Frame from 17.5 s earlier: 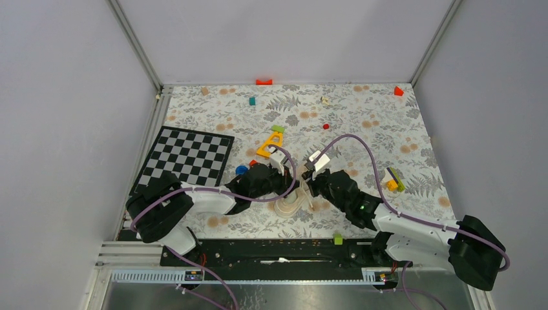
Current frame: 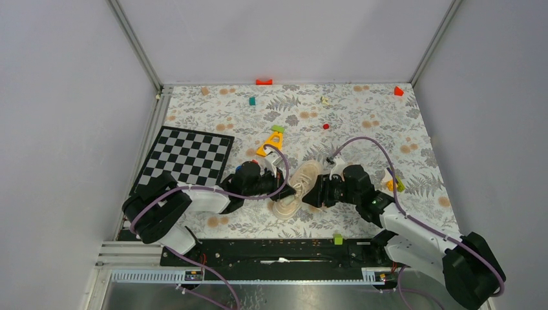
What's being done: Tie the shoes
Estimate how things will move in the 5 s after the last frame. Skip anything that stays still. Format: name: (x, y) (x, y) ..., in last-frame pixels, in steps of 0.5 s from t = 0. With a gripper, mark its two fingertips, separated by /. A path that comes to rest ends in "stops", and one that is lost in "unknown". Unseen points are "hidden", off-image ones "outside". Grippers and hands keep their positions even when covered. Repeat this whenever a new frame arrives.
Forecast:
robot's right gripper: (302, 199)/(310, 197) (303, 195)/(308, 193) (302, 190)/(304, 190) (302, 189)/(302, 189) (300, 186)/(306, 185) (301, 189)/(304, 188) stops

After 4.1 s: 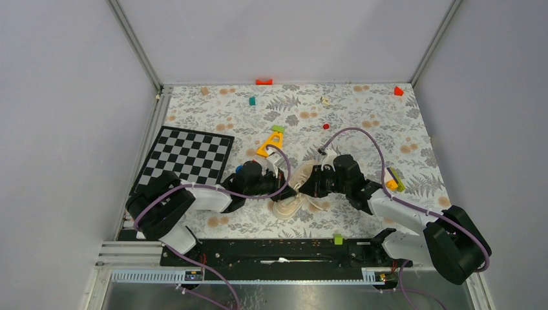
robot's right gripper: (300, 189)/(300, 189) (300, 188)/(300, 188) (300, 186)/(300, 186) (299, 189)/(299, 189) (302, 191)/(302, 191) (298, 197)/(298, 197) (299, 198)/(299, 198) (301, 197)/(301, 197) (302, 198)/(306, 195) (301, 203)/(302, 202) (299, 202)/(301, 201)

